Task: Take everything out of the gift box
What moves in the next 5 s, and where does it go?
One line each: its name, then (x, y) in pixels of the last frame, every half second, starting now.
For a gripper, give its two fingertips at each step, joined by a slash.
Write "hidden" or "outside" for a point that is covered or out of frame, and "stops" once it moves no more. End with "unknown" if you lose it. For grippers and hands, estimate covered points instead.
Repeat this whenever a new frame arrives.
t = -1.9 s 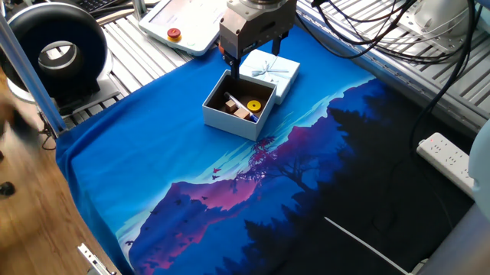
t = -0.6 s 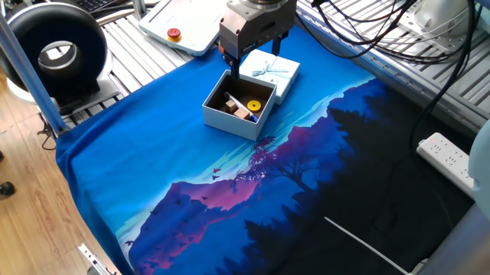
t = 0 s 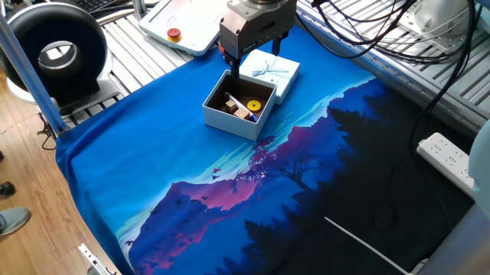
gripper: (238, 76)/(276, 55) (238, 76)/(276, 55) (246, 87)/(277, 71) (263, 92)/(270, 88) (263, 93)/(271, 90) (264, 93)/(271, 90) (261, 92)/(269, 88) (252, 85)/(259, 81) (256, 85)/(263, 82) (258, 85)/(265, 81) (259, 81)/(266, 77)

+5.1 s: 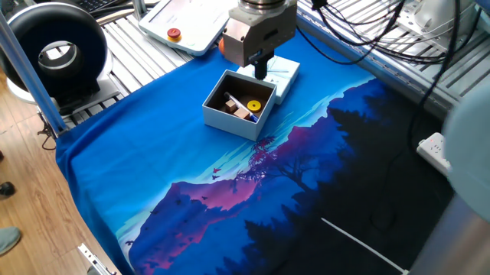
large wooden cube: (241, 115) (241, 115) (241, 115) (242, 114) (243, 114) (242, 114) (242, 112) (239, 95) (235, 64) (252, 56) (261, 60)
gripper: (259, 81)/(266, 77) (242, 80)/(249, 76) (230, 94)/(236, 90) (231, 114)/(246, 103) (237, 120)/(249, 112) (235, 121)/(246, 113) (238, 117)/(244, 113) (235, 103)/(241, 100) (230, 70)/(236, 66) (247, 59)/(252, 55) (258, 60)/(262, 56)

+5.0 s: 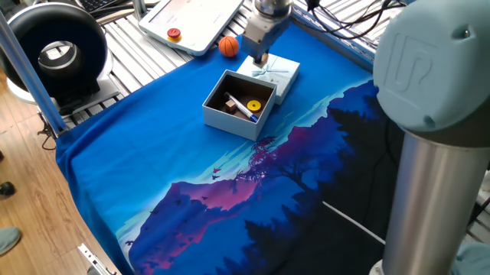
white marker with blue cap: (242, 108) (242, 108) (242, 108) (242, 108) (242, 108) (242, 108) (242, 108) (242, 108) (243, 108) (242, 106) (240, 97)
gripper: (258, 62)/(263, 58) (260, 64)/(263, 59) (262, 64)/(269, 54) (247, 67)/(257, 58) (236, 93)/(248, 85) (238, 108)/(251, 101) (246, 117)/(258, 109) (247, 122)/(260, 115) (251, 121)/(257, 117) (249, 121)/(255, 117) (245, 105)/(252, 102)

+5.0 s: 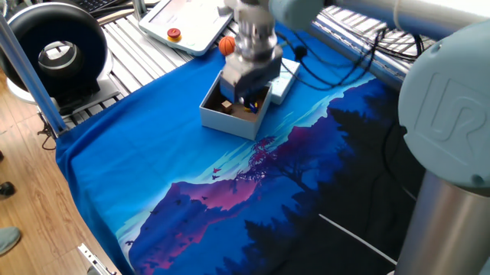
white marker with blue cap: (240, 97) (242, 70) (265, 57) (269, 64) (274, 73) (279, 82) stops
gripper: (246, 107)/(252, 103) (250, 78)/(256, 75) (278, 66)/(282, 62) (299, 70)/(301, 65) (292, 71)/(292, 65) (281, 72)/(280, 50) (242, 73)/(245, 60) (222, 94)/(228, 83) (235, 103)/(238, 98) (242, 105)/(250, 96) (241, 106)/(252, 97)

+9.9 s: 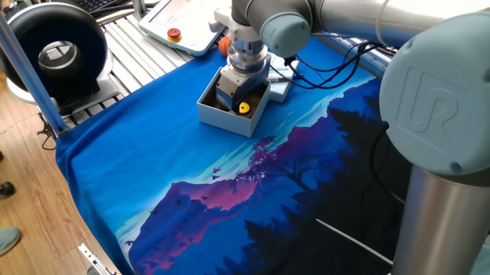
yellow disc: (243, 108) (243, 108) (243, 109) (244, 109) (245, 95) (250, 71) (258, 58) (263, 57) stops
gripper: (236, 111)/(246, 102) (234, 112)/(245, 103) (238, 111)/(244, 107) (240, 111)/(245, 106) (239, 93)/(244, 89) (245, 60)/(250, 55) (252, 60)/(256, 55) (259, 61)/(263, 54) (253, 65)/(260, 44) (226, 69)/(238, 48) (212, 83)/(222, 71)

